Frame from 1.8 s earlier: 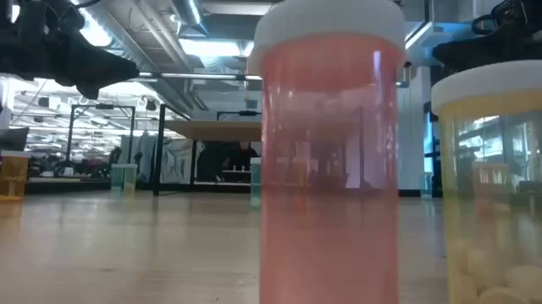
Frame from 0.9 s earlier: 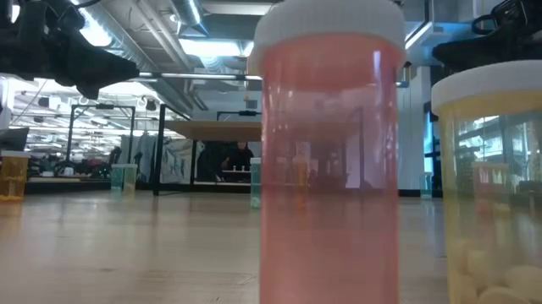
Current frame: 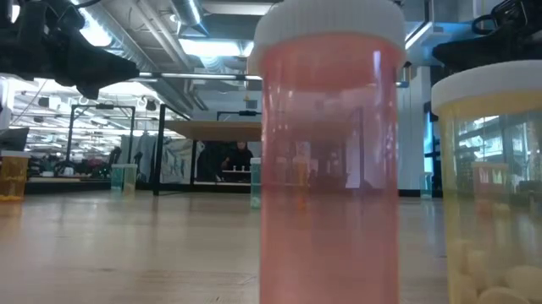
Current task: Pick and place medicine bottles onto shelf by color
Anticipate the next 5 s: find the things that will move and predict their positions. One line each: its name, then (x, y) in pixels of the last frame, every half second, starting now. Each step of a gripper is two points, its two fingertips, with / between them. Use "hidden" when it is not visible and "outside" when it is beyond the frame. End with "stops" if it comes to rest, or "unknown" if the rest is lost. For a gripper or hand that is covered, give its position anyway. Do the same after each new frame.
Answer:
robot's left gripper: (136, 69)/(133, 64) outside (147, 7)/(149, 1) (58, 34)/(56, 23) (23, 32)/(15, 21) outside (0, 85)/outside (8, 79)/outside (12, 87)/(12, 80) (8, 94)/(8, 88) (17, 113)/(14, 108)
robot's right gripper: (436, 47)/(433, 50) (436, 47)/(433, 49) (436, 46)/(433, 49) (436, 45)/(433, 47) (433, 43)/(430, 45) (416, 43)/(414, 45) (422, 51)/(419, 54) stops

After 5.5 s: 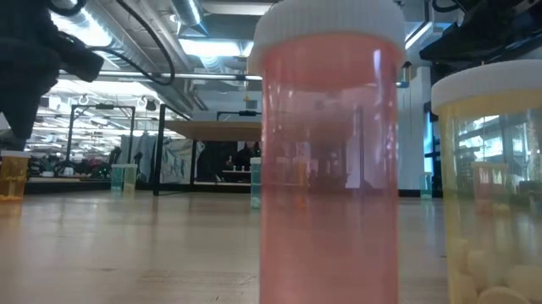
orange pill bottle: (13, 177) (13, 177) (13, 177) (13, 177) (13, 177) (13, 177) (26, 162) (50, 133) (108, 71) (171, 59) (202, 66)
robot's left gripper: (19, 140)/(20, 140) (22, 149)/(23, 150) (19, 149)/(12, 149) (16, 154)/(2, 155) (19, 159)/(5, 161) (15, 159)/(5, 161) (14, 158)/(8, 159) (54, 100)/(50, 96) (118, 59)/(119, 54) (178, 44)/(180, 39) (208, 59)/(210, 56)
robot's right gripper: (423, 50)/(420, 53) (423, 50)/(420, 53) (423, 50)/(420, 53) (423, 50)/(420, 53) (423, 50)/(420, 53) (423, 50)/(420, 53) (423, 50)/(420, 53) (423, 50)/(420, 53) (423, 50)/(419, 53) (422, 46)/(418, 48) (394, 9)/(393, 12)

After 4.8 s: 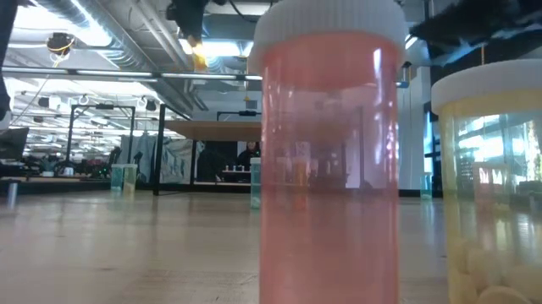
orange pill bottle: (197, 56) (209, 80) (202, 95) (202, 117) stops
robot's left gripper: (200, 49)/(203, 46) (207, 77)/(210, 75) (202, 90)/(204, 89) (203, 110)/(205, 110) stops
robot's right gripper: (405, 15)/(403, 18) (400, 7)/(400, 10) (395, 10)/(396, 13) (378, 29)/(379, 32) stops

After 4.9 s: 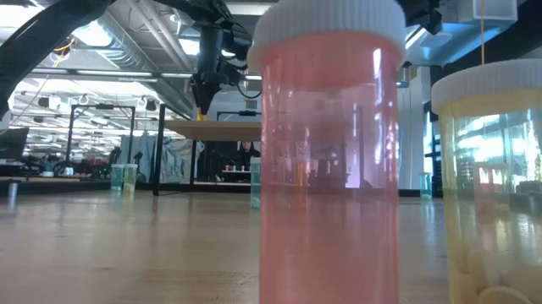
robot's left gripper: (202, 114)/(205, 115) (206, 105)/(209, 106) (210, 84)/(214, 83) (217, 32)/(220, 26) outside outside outside stops
robot's right gripper: (377, 30)/(378, 33) (377, 30)/(378, 33) (371, 21)/(372, 24) (376, 4)/(376, 5) outside outside (531, 16)/(499, 40) (499, 98)/(472, 108) (490, 139)/(470, 146) (479, 152)/(462, 157) (484, 150)/(467, 157)

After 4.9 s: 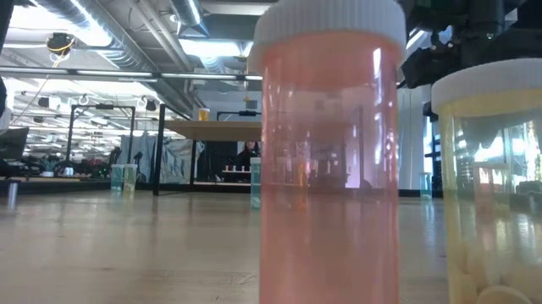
pink pill bottle: (489, 187) (489, 187) (489, 187) (489, 187) (489, 187) (444, 145) hidden hidden hidden hidden hidden
robot's left gripper: outside outside outside outside outside outside outside outside (301, 10)/(304, 1) (322, 29)/(325, 20) (334, 30)/(336, 20)
robot's right gripper: (484, 150)/(467, 157) (487, 163)/(470, 169) (483, 173)/(467, 177) (479, 173)/(467, 176) (473, 169)/(462, 172) (438, 112)/(430, 119) (369, 49)/(366, 57) (348, 27)/(346, 33) (345, 23)/(343, 30) (343, 22)/(341, 28) (341, 20)/(339, 27)

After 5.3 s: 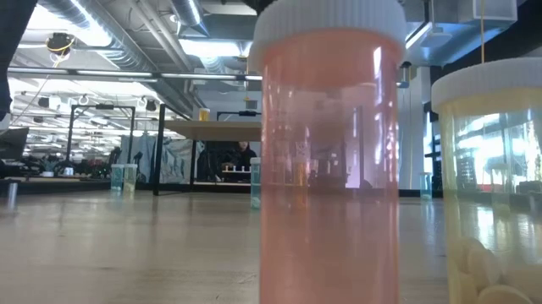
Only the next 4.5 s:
pink pill bottle: hidden hidden hidden hidden hidden hidden hidden (250, 22) (247, 36) (241, 59)
robot's left gripper: (337, 42)/(340, 33) (339, 43)/(341, 34) (340, 41)/(341, 35) (339, 41)/(341, 35) (339, 41)/(340, 36) (332, 49)/(333, 44) (300, 38)/(302, 33) (259, 31)/(261, 27) (241, 41)/(244, 38) (242, 66)/(247, 64)
robot's right gripper: (339, 19)/(338, 26) (339, 18)/(337, 25) (339, 18)/(338, 25) (339, 18)/(337, 27) (341, 17)/(337, 28) (347, 2)/(344, 12) outside/(354, 1) outside outside outside

